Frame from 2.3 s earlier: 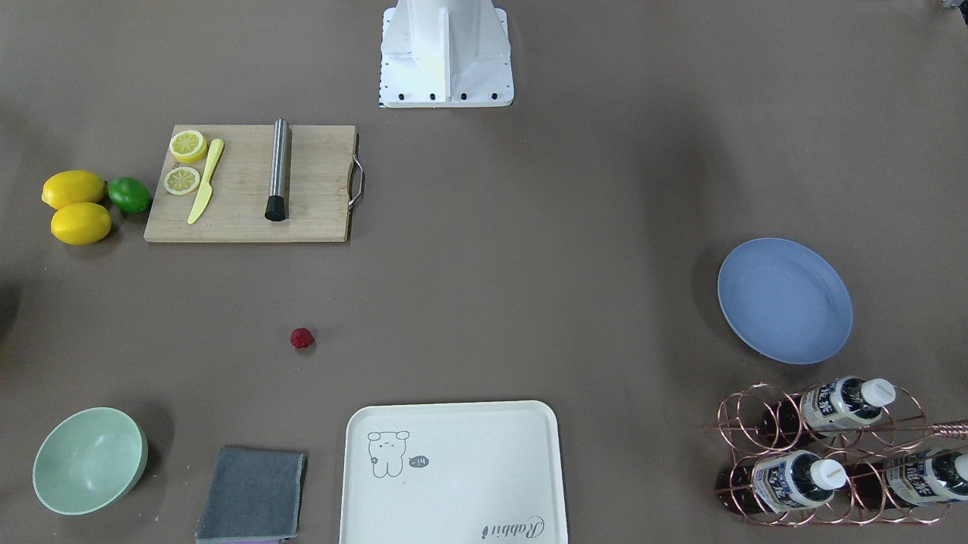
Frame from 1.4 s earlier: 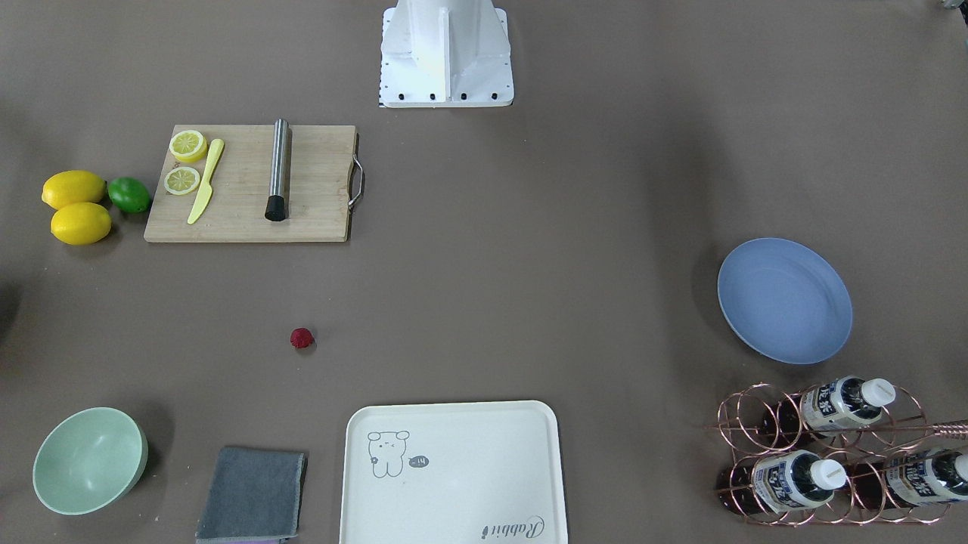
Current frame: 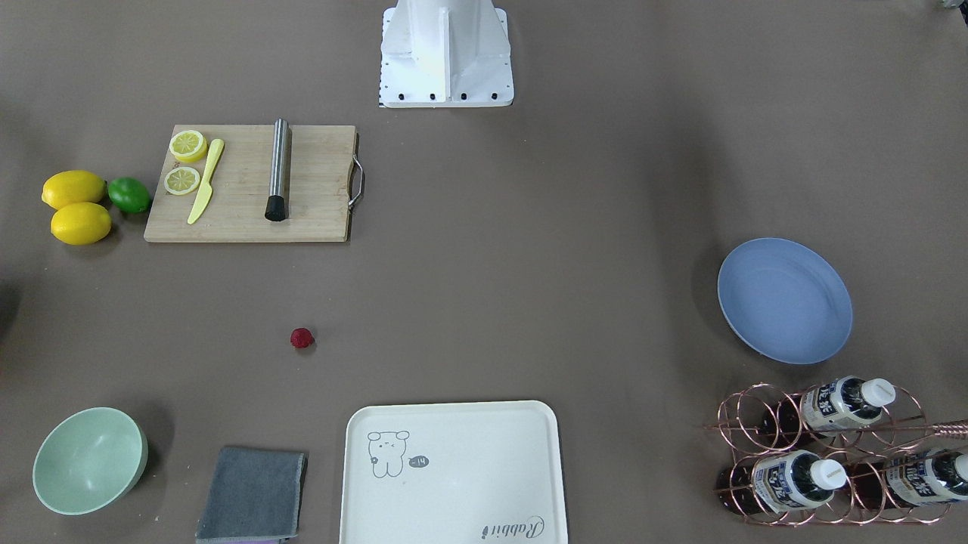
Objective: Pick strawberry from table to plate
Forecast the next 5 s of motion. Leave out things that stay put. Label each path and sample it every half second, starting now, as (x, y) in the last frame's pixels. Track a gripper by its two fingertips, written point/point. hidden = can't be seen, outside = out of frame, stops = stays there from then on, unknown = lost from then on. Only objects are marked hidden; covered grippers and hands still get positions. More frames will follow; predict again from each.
robot's left gripper: outside outside outside outside outside outside/(931, 270) (933, 299)/(878, 288) (906, 310)/(854, 300) (882, 315)/(832, 306) (859, 316)/(839, 312) (845, 314)/(844, 314)
robot's right gripper: outside outside outside outside outside outside (3, 275)/outside (55, 285)/outside (81, 286)/(16, 293) (95, 288)/(30, 295) (102, 287)/(38, 294)

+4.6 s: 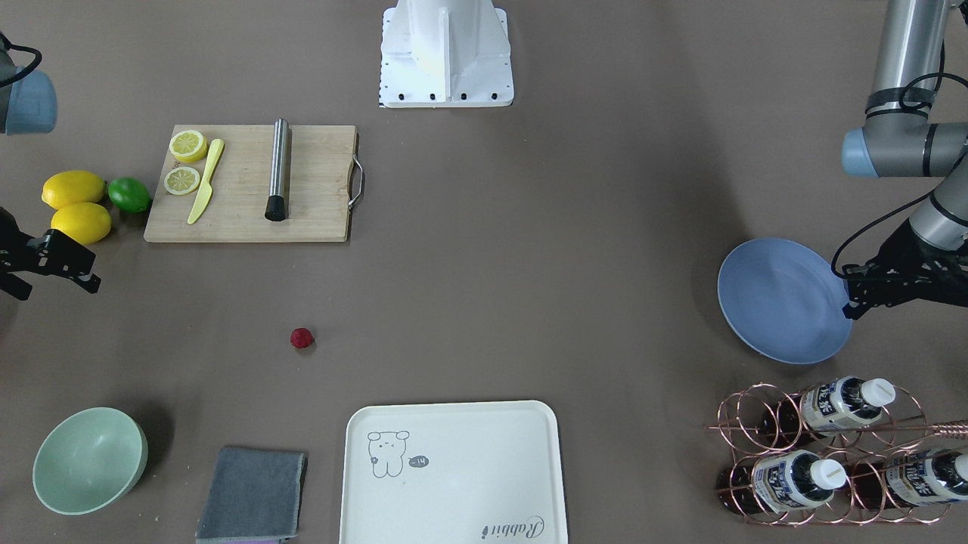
blue plate: (785, 301) (785, 301) (785, 301) (785, 301) (785, 301) (784, 300) (781, 299) (770, 296) (755, 292) (654, 276) (537, 258)
robot's left gripper: (853, 315)/(842, 313) (850, 312)/(850, 312) (885, 322)/(876, 321) (898, 323)/(845, 315) (884, 318)/(833, 310) (872, 315)/(834, 307) (848, 310)/(846, 309) (846, 302)/(844, 302) (833, 297)/(831, 297) (731, 286)/(730, 286) (609, 252)/(607, 252)
robot's right gripper: (96, 288)/(31, 294) (105, 287)/(41, 293) (120, 285)/(58, 290) (124, 286)/(62, 291) (124, 287)/(61, 291) (123, 287)/(61, 291) (123, 287)/(61, 291) (124, 286)/(62, 291) (127, 288)/(63, 294) (152, 294)/(88, 300) (215, 294)/(153, 300)

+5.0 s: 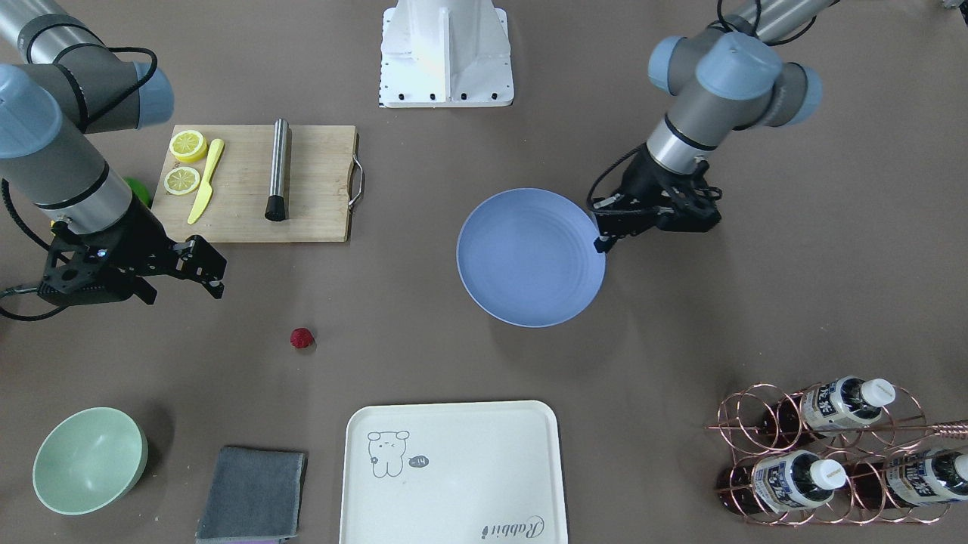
blue plate: (531, 257) (482, 235) (439, 215) (446, 224) stops
red strawberry: (301, 338) (301, 338) (301, 338) (301, 338) (301, 338) (301, 338) (301, 338) (301, 338) (298, 340) (290, 346) (359, 301)
robot's left gripper: (603, 250)/(601, 250) (526, 220)/(524, 220) (506, 208)/(504, 207) (512, 217)/(510, 217) (527, 210)/(491, 209) (556, 213)/(510, 210) (604, 224)/(556, 220) (620, 229)/(572, 225) (622, 229)/(574, 226) (641, 236)/(592, 233) (718, 260)/(665, 258)
robot's right gripper: (218, 295)/(155, 300) (274, 309)/(213, 314) (298, 319)/(238, 323) (305, 316)/(246, 319) (308, 319)/(251, 323) (312, 327)/(259, 331) (319, 331)/(272, 334) (324, 342)/(283, 344) (311, 346)/(289, 347) (302, 353)/(282, 354) (358, 320)/(337, 322)

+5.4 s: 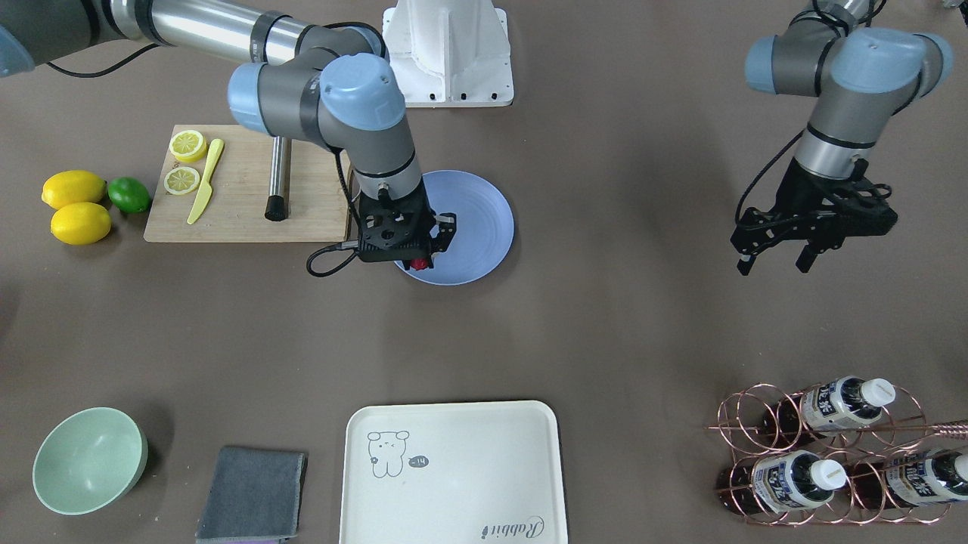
red strawberry: (419, 261) (431, 241) (444, 221) stops
robot's left gripper: (796, 270)/(741, 272) (869, 266)/(811, 267) (877, 267)/(819, 269) (876, 271)/(818, 273) (877, 272)/(819, 274) (934, 263)/(873, 265) outside outside stops
robot's right gripper: (429, 267)/(409, 269) (462, 220)/(444, 222) (457, 223)/(440, 224) (469, 220)/(426, 222) (418, 202)/(356, 200) (195, 226)/(112, 221) outside outside outside outside outside

